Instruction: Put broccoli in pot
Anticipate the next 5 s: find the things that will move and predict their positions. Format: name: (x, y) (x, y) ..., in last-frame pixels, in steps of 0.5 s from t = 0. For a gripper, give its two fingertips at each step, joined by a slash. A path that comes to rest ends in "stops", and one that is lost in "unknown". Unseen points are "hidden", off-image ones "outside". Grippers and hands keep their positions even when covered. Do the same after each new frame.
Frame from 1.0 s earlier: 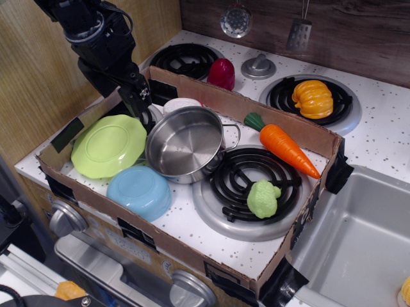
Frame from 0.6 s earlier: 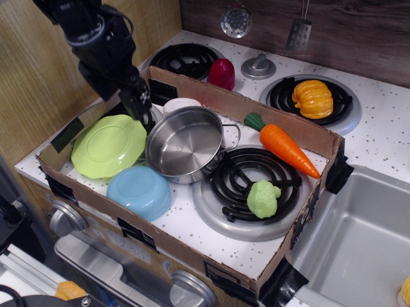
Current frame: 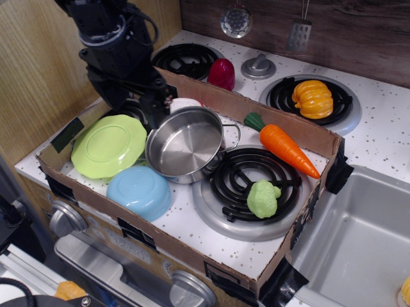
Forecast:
green toy broccoli: (263, 198) (263, 198) (263, 198) (263, 198) (263, 198) (262, 198) (246, 186) (208, 155) (160, 110) (163, 133) (167, 155)
black robot gripper: (116, 109)/(156, 128) (160, 155)/(206, 171) (195, 176)/(245, 191) (217, 188)/(268, 203) (221, 191)/(268, 206) (234, 200)/(277, 213) (229, 192)/(262, 202) (194, 162)/(224, 171) (146, 116)/(174, 125) (156, 117)/(188, 128) (165, 118)/(202, 131)

